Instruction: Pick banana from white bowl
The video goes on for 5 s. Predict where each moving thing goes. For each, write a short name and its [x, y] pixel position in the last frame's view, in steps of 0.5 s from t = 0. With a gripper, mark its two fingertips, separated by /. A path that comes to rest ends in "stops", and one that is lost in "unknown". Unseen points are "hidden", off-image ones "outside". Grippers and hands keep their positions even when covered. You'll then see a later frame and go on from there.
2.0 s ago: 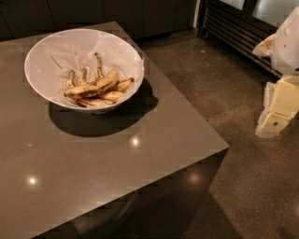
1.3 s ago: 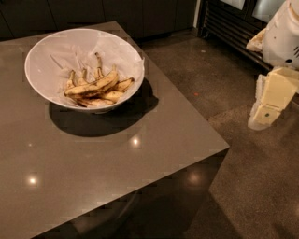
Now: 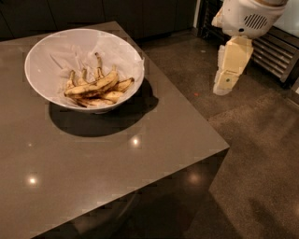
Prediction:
robot gripper: [220, 92]/[214, 23] [206, 80]/[195, 11] [196, 71]/[182, 1] [175, 68]/[155, 2] [165, 66]/[143, 2] [153, 66]/[127, 2] [141, 64]/[112, 3] [137, 66]/[106, 6] [121, 75]/[86, 19] [112, 82]/[77, 26] [106, 89]/[74, 36]

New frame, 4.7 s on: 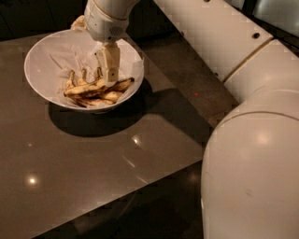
spotted yellow banana: [93, 85] [93, 85] [93, 85] [93, 85] [93, 85] [94, 86] [95, 86] [96, 88] [96, 86] [91, 76] [89, 76]
robot gripper: [109, 84]/[74, 28] [105, 91]/[74, 40] [100, 98]/[74, 51] [103, 99]/[80, 59] [105, 101]/[86, 66] [106, 101]/[91, 73] [105, 96]/[95, 76] [105, 94]/[98, 80] [106, 93]/[98, 78] [102, 84]/[95, 69] [102, 85]/[94, 68]

